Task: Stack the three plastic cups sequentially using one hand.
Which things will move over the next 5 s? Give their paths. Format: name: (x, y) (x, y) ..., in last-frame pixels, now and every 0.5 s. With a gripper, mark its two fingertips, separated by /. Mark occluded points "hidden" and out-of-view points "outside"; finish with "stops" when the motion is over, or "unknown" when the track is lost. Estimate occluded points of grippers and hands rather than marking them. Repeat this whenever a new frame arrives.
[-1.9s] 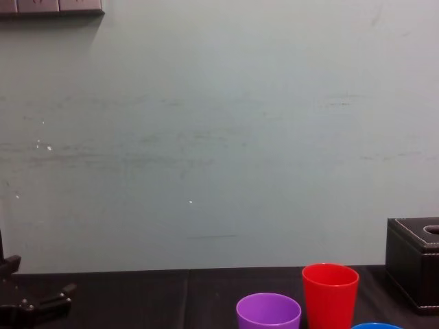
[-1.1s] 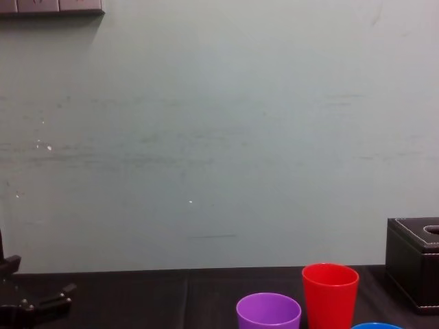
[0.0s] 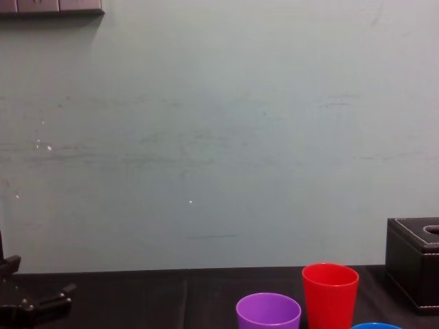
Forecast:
blue plastic cup: (375, 328) (374, 328) (374, 328) (374, 328) (377, 328) (380, 308) (366, 263) (348, 237) (337, 227) (332, 231) (332, 236)
right gripper: outside outside outside outside (353, 328)/(399, 327) (352, 289)/(401, 266) (336, 241)/(381, 226) (320, 216)/(362, 204) (311, 208)/(351, 198) (306, 212)/(345, 202) (306, 217)/(345, 206)

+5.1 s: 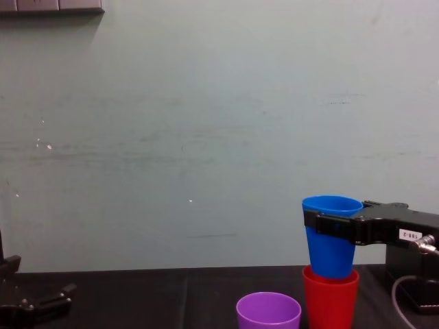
blue plastic cup: (332, 236) (331, 240) (331, 250) (331, 262) (331, 275) (331, 284) (330, 291) stops
right gripper: (306, 218)/(345, 207) (305, 223)/(345, 211) (306, 233)/(344, 221) (306, 246)/(345, 233) (307, 259)/(345, 245) (305, 264)/(345, 248) (303, 266)/(346, 249) (307, 278)/(350, 257) (315, 297)/(357, 269) (316, 313)/(358, 285) (292, 325)/(336, 310)

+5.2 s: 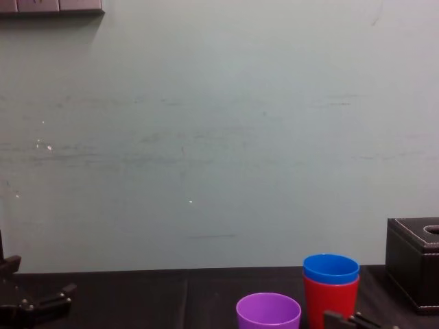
purple plastic cup: (268, 328) (268, 328) (268, 328) (268, 328) (268, 328) (270, 328) (285, 259) (316, 200) (332, 205) (333, 214) (333, 224)
right gripper: (283, 328)/(327, 320) (253, 328)/(300, 305) (239, 328)/(285, 300) (238, 328)/(285, 300) (239, 328)/(284, 301) (241, 328)/(283, 304) (259, 245)/(302, 224) (291, 183)/(331, 169) (307, 190)/(345, 177) (309, 199)/(346, 185) (309, 209)/(346, 195)

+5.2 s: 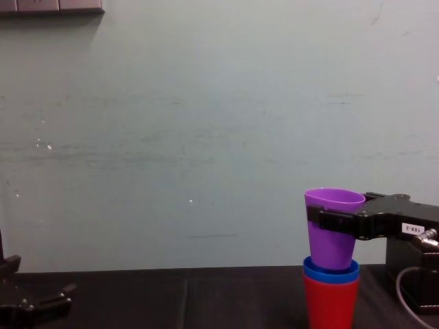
purple plastic cup: (333, 228) (331, 240) (330, 253) (329, 263) (330, 269) (330, 277) (330, 283) stops
right gripper: (309, 212)/(346, 199) (307, 225)/(344, 210) (305, 238)/(342, 222) (305, 250)/(342, 232) (306, 255)/(343, 238) (306, 260)/(343, 241) (304, 258)/(344, 238) (320, 253)/(364, 233) (360, 259)/(404, 238) (402, 279)/(433, 254) (410, 282)/(438, 257)

